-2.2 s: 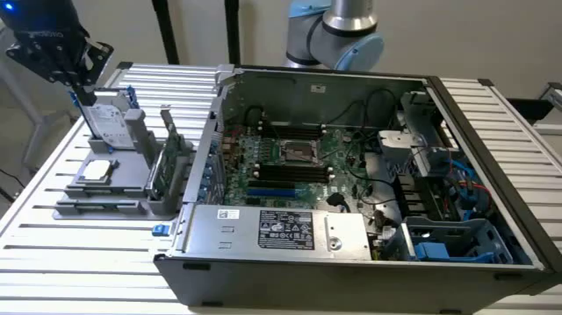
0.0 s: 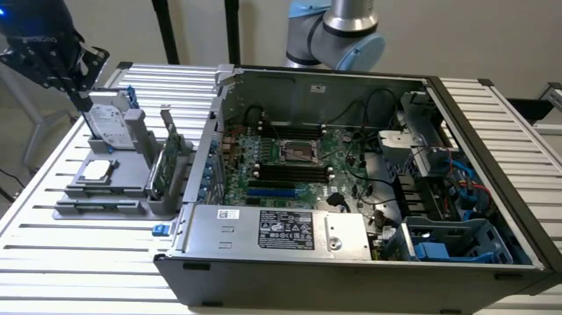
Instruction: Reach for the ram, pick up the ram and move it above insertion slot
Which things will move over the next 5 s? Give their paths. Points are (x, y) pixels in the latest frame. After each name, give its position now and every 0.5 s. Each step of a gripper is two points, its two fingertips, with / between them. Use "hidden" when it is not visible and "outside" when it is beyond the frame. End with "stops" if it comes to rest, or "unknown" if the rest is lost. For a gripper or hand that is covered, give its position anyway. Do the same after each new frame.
gripper: (89, 106)/(89, 106) (83, 116)/(82, 116) (78, 128)/(78, 128) (77, 136)/(76, 136) stops

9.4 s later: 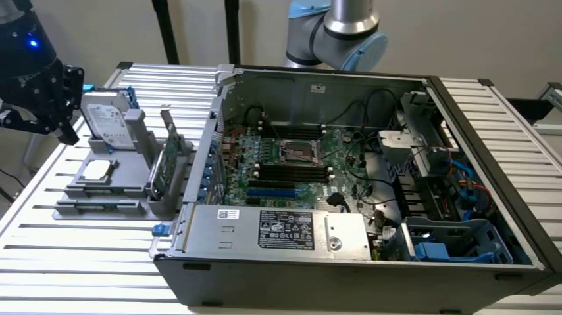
gripper: (72, 142)/(72, 143) (73, 143)/(72, 144) (73, 145)/(73, 145) (74, 146)/(74, 146) (76, 147)/(75, 147) (76, 147)/(75, 148) (78, 143)/(73, 153) (79, 144)/(73, 157) (79, 149)/(73, 162) (79, 154)/(73, 167) (81, 159)/(75, 172)

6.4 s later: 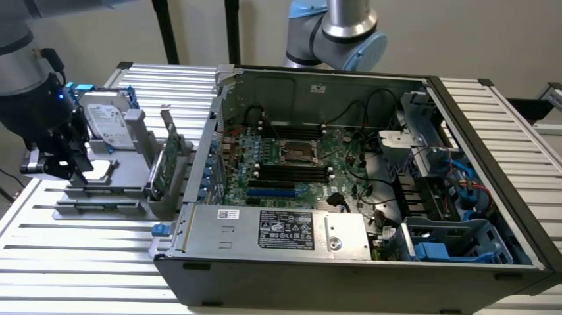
gripper: (87, 172)/(81, 185) (88, 176)/(83, 189) (90, 180)/(85, 194) (93, 184)/(88, 198) (98, 188)/(93, 201) (101, 191)/(96, 204) (103, 194)/(98, 207) (104, 195)/(100, 208) stops

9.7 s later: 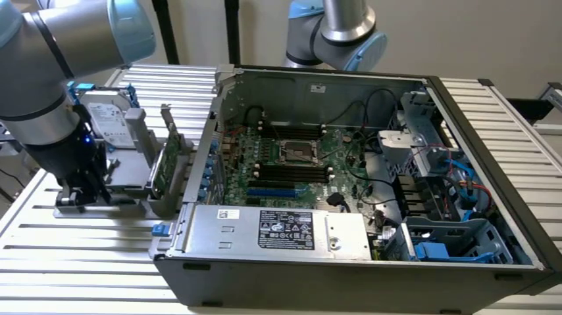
green RAM module: (97, 202) (92, 197) (88, 191) (83, 184) (82, 175) (87, 166) (94, 156) (102, 145) (114, 137) (127, 130) (137, 123)
gripper: (104, 203)/(103, 205) (102, 200)/(102, 202) (98, 194)/(98, 196) (93, 186)/(93, 188) (91, 177)/(90, 179) (96, 168)/(95, 170) (102, 158)/(102, 160) (111, 147)/(110, 149) (122, 136)/(121, 137) (136, 126)/(135, 128) (153, 122)/(153, 124)

